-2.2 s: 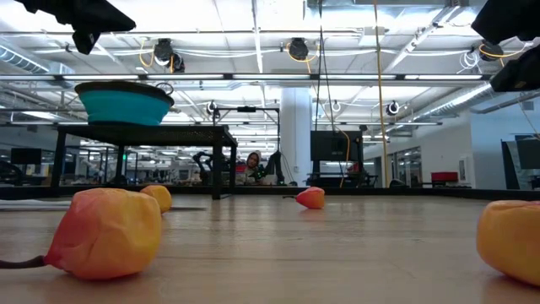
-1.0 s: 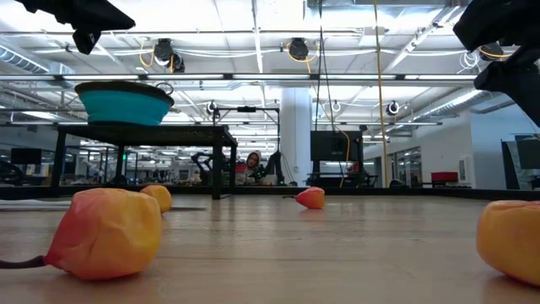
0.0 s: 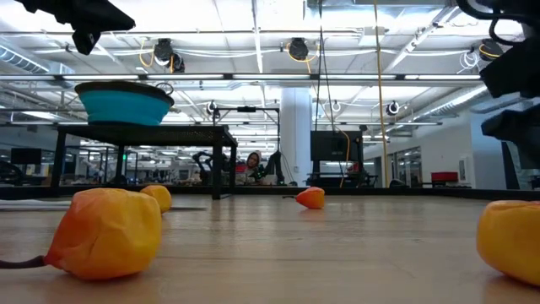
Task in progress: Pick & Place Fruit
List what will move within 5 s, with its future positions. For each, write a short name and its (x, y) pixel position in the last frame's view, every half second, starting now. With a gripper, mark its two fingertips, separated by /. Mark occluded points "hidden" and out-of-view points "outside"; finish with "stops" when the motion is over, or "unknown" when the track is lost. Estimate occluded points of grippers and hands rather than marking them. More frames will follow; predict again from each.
brown kiwi: hidden hidden hidden (518, 140) (468, 111) (385, 62) (318, 23) hidden hidden hidden hidden
robot's right gripper: outside outside outside outside (452, 109)/(430, 131) (348, 58)/(340, 80) outside/(306, 24) outside outside outside outside

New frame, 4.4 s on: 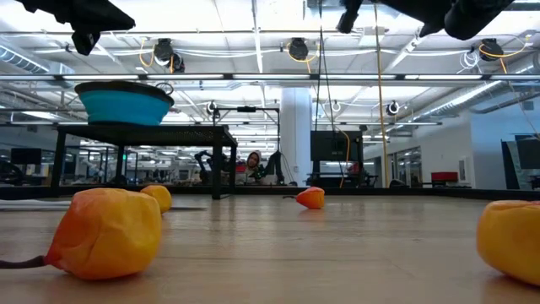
brown kiwi: hidden hidden hidden hidden (324, 63) (339, 67) (344, 69) (318, 55) (317, 24) hidden hidden
robot's left gripper: (136, 27)/(136, 25) (136, 27)/(136, 25) (136, 27)/(136, 25) (136, 27)/(136, 25) (136, 27)/(136, 25) (136, 27)/(136, 25) (138, 28)/(138, 26) (169, 17)/(169, 15) outside outside outside
robot's right gripper: outside outside outside (308, 14)/(305, 29) (318, 71)/(326, 72) (349, 80)/(361, 73) (333, 78)/(343, 74) (309, 58)/(312, 70) outside/(308, 22) outside outside

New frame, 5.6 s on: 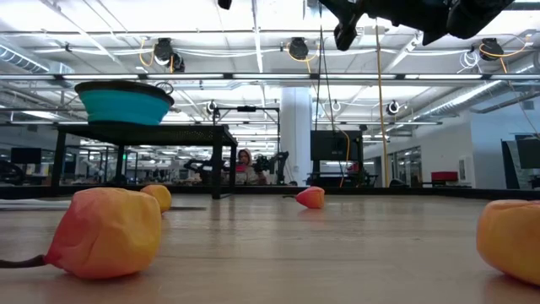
brown kiwi: hidden hidden hidden (317, 1) (309, 0) hidden hidden (294, 1) hidden hidden hidden
robot's left gripper: outside outside outside outside outside (302, 1)/outside outside outside outside outside outside
robot's right gripper: outside outside outside outside outside outside outside outside/(286, 22) (300, 28)/(299, 48) (333, 25)/(333, 26) (377, 12)/(377, 13)

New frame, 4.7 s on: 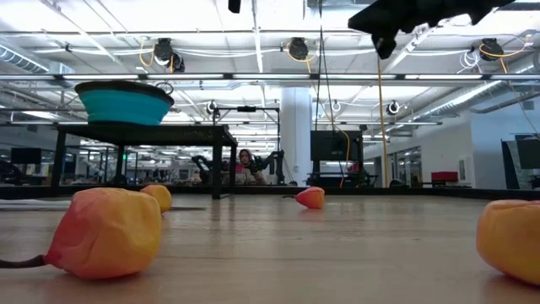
brown kiwi: hidden hidden hidden hidden hidden hidden hidden hidden hidden (198, 20) (178, 35)
robot's left gripper: outside outside outside outside outside outside outside outside outside (229, 15)/outside (176, 46)/(188, 38)
robot's right gripper: (351, 21)/(351, 21) (389, 19)/(389, 19) (402, 40)/(401, 40) (405, 60)/(405, 60) (403, 71)/(403, 71) (403, 74)/(403, 74) (403, 74)/(403, 74) (403, 71)/(403, 71) (411, 54)/(411, 54) stops

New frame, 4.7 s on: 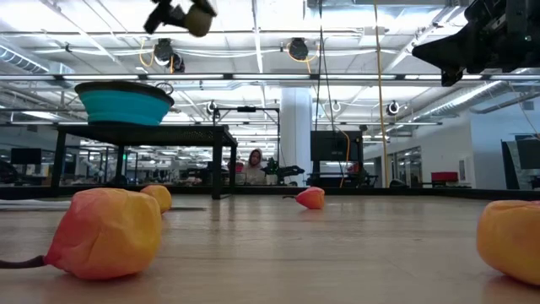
brown kiwi: (198, 20) (165, 45) (144, 67) (143, 78) hidden hidden hidden hidden hidden hidden hidden
robot's left gripper: (204, 31)/(214, 18) (165, 54)/(178, 48) (145, 73)/(160, 71) (140, 90)/(155, 91) (138, 94)/(153, 96) (135, 95)/(152, 97) (135, 84)/(155, 84) (162, 47)/(178, 31) (150, 15)/outside (85, 13)/outside (14, 22)/(57, 11)

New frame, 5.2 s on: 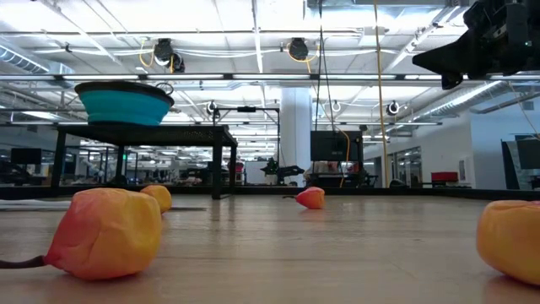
round red fruit: hidden hidden hidden hidden hidden hidden hidden hidden hidden (17, 144) (183, 1)
robot's left gripper: outside/(11, 2) outside outside outside outside outside outside outside outside (15, 170)/(56, 143) (195, 5)/outside

